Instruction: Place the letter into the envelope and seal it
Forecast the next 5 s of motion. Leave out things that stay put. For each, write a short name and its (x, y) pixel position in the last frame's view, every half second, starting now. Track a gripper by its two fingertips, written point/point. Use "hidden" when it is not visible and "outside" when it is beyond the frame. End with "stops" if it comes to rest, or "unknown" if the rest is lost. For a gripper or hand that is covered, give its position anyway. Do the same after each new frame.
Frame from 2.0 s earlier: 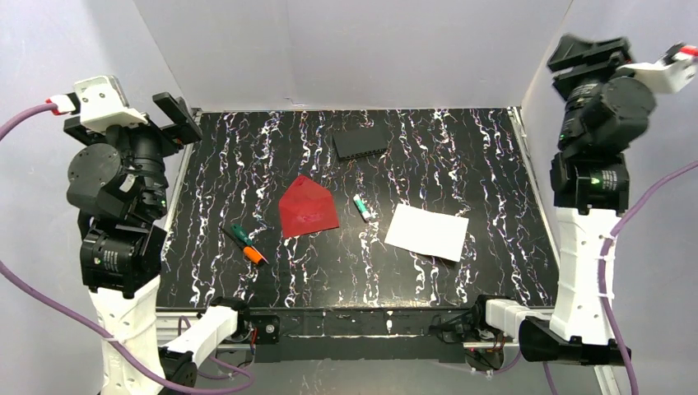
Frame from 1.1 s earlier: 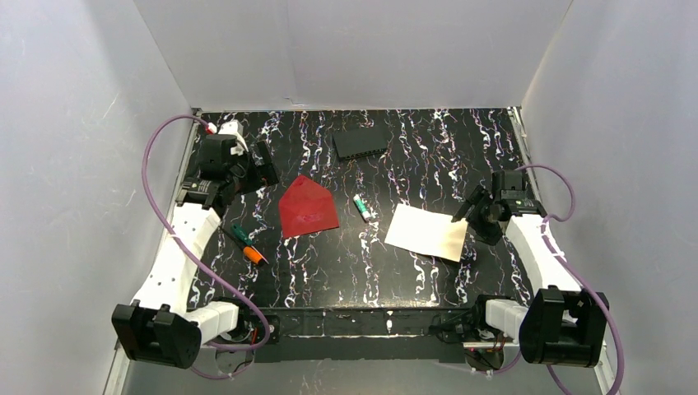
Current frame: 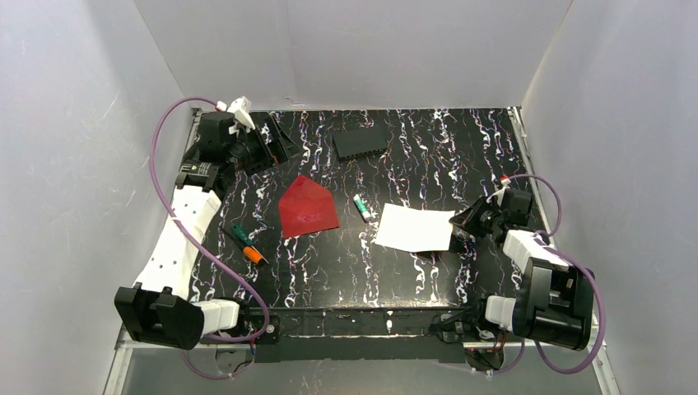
cream paper letter: (414, 228) (419, 191) (391, 164) (369, 194) (362, 195) (358, 192) (359, 187) (359, 179) (358, 168) (352, 166) (346, 167)
robot's left gripper: (276, 161)/(300, 148) (287, 132)/(308, 121) (319, 129)/(332, 137) (343, 171)/(346, 187) (345, 182)/(343, 190) (344, 185)/(344, 185) (345, 175)/(345, 175) (345, 175)/(345, 177) (336, 171)/(336, 171) (338, 155)/(338, 155) (338, 148)/(338, 148)
robot's right gripper: (452, 219)/(452, 219) (464, 135)/(464, 135) (414, 140)/(414, 140) (388, 162)/(388, 162) (378, 160)/(378, 160) (375, 144)/(375, 140) (377, 161)/(379, 148) (376, 147)/(376, 147) (376, 140)/(377, 139) (364, 152)/(365, 145) (346, 150)/(351, 147)

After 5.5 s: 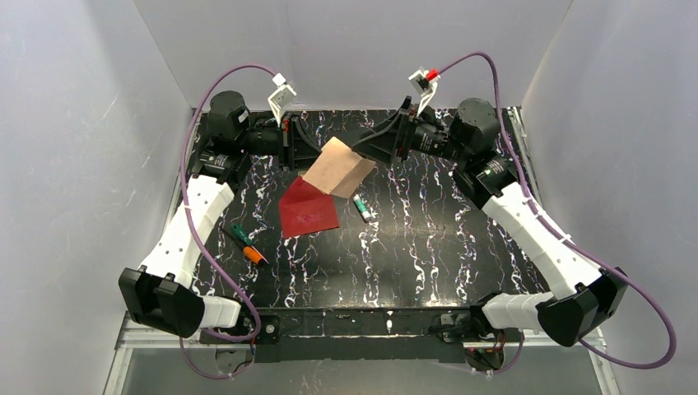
cream paper letter: (339, 168) (338, 173) (336, 171) (336, 172) (335, 173) (326, 157) (322, 130) (329, 127) (332, 124) (341, 113) (346, 97)
robot's left gripper: (335, 164)/(335, 164) (333, 168)/(333, 168) (329, 157)/(327, 168) (315, 143)/(316, 161) (331, 165)/(330, 173) (331, 157)/(331, 157) (326, 131)/(326, 131) (332, 125)/(332, 125) (336, 123)/(336, 123) (335, 123)/(337, 123) (330, 112)/(336, 109)
robot's right gripper: (352, 145)/(360, 135) (349, 161)/(352, 154) (346, 156)/(346, 156) (347, 159)/(347, 159) (345, 163)/(345, 163) (347, 139)/(362, 133) (353, 118)/(368, 128) (341, 116)/(346, 124) (338, 114)/(339, 117) (343, 114)/(343, 114) (357, 75)/(357, 75)

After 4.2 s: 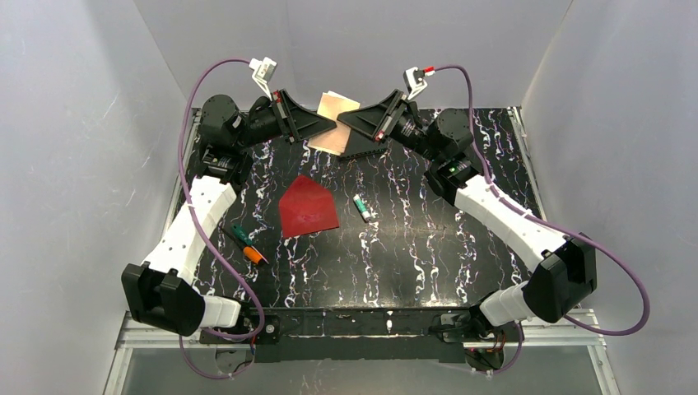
cream paper letter: (334, 123) (347, 105) (345, 89) (346, 91) (347, 120) (343, 169) (341, 170) (344, 135) (351, 100) (360, 85) (351, 91)
robot's left gripper: (336, 123)/(336, 123) (326, 119)/(332, 118) (338, 106)/(340, 103) (334, 94)/(334, 94) (344, 126)/(344, 126) (335, 171)/(335, 171) (332, 171)/(332, 174) (327, 104)/(333, 124) (337, 80)/(329, 89) (333, 82)/(323, 94) (332, 83)/(329, 85)
robot's right gripper: (339, 115)/(339, 116) (353, 99)/(353, 99) (355, 75)/(355, 75) (350, 78)/(350, 78) (347, 104)/(359, 101) (340, 157)/(350, 131) (340, 165)/(340, 165) (370, 113)/(370, 113) (357, 91)/(357, 91) (376, 81)/(376, 81) (363, 88)/(363, 88)

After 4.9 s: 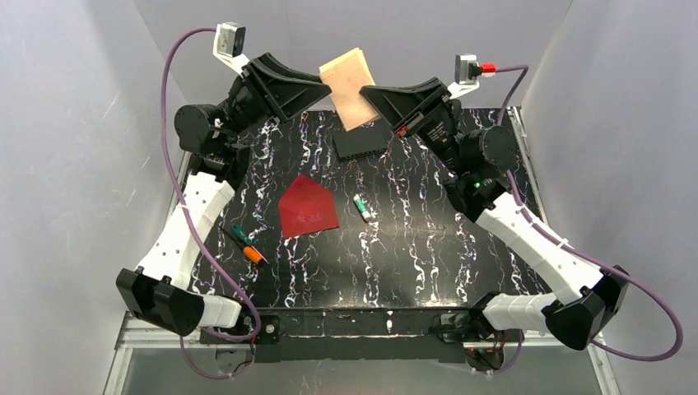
cream paper letter: (351, 89) (351, 102) (350, 114) (351, 122) (354, 130) (348, 157) (329, 170) (321, 167) (324, 178) (338, 195) (343, 190)
robot's left gripper: (332, 82)/(329, 85) (334, 88)/(334, 88) (336, 110)/(336, 110) (336, 110)/(336, 110) (312, 119)/(318, 120) (263, 183)/(287, 169) (278, 236)/(294, 225) (296, 244)/(298, 243) (293, 252)/(294, 251) (298, 237)/(298, 237) (286, 231)/(291, 228)
robot's right gripper: (364, 87)/(364, 87) (355, 98)/(357, 93) (346, 110)/(348, 104) (341, 116)/(341, 116) (354, 116)/(354, 116) (344, 157)/(344, 157) (325, 168)/(325, 168) (313, 159)/(313, 159) (323, 179)/(323, 179) (331, 195)/(331, 195) (348, 180)/(348, 180)

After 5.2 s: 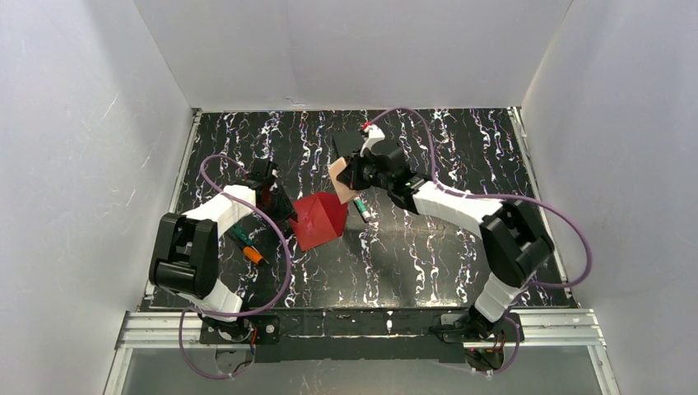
cream paper letter: (342, 180) (338, 196) (336, 200) (334, 203) (332, 207) (332, 207) (333, 208) (332, 210) (333, 213) (346, 213) (349, 211)
red envelope: (318, 219) (320, 219) (322, 218) (322, 218) (323, 218) (323, 218) (326, 219) (328, 219) (329, 219) (343, 218) (346, 216)
green and white glue stick: (362, 207) (362, 207) (363, 207) (367, 207) (370, 208) (370, 208) (370, 208) (370, 208) (370, 208) hidden (385, 202)
robot's left gripper: (287, 227)/(296, 221) (293, 232)/(296, 230) (300, 231)/(300, 231) (300, 231)/(301, 231) (301, 231)/(302, 231) (301, 231)/(304, 228) (305, 232)/(309, 228) (307, 232)/(311, 227) (307, 232)/(310, 227) (305, 231)/(311, 225) (304, 225)/(313, 217)
robot's right gripper: (339, 177)/(339, 177) (333, 194)/(333, 194) (332, 196)/(332, 196) (333, 202)/(333, 202) (328, 206)/(328, 206) (327, 206)/(327, 206) (331, 207)/(331, 207) (327, 209)/(327, 209) (319, 209)/(325, 212) (321, 209)/(342, 209) (330, 205)/(354, 202)

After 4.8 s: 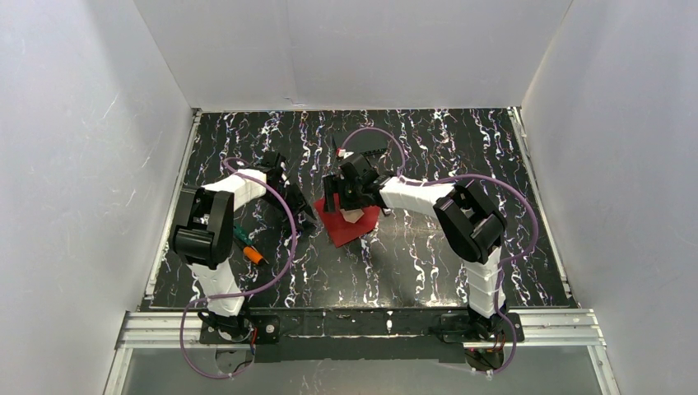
robot's left gripper: (305, 228)/(314, 219) (303, 225)/(313, 216) (308, 223)/(316, 215) (314, 226)/(317, 222) (321, 226)/(322, 224) (322, 226)/(324, 223) (317, 225)/(319, 222) (320, 210)/(321, 209) (317, 211)/(318, 210) (308, 201)/(321, 194) (307, 223)/(317, 216)
robot's right gripper: (325, 209)/(348, 206) (334, 196)/(359, 190) (346, 191)/(360, 190) (348, 203)/(357, 203) (348, 208)/(350, 208) (343, 211)/(346, 211) (341, 206)/(351, 206) (339, 206)/(347, 208) (339, 200)/(346, 201) (336, 196)/(343, 197) (335, 195)/(340, 196)

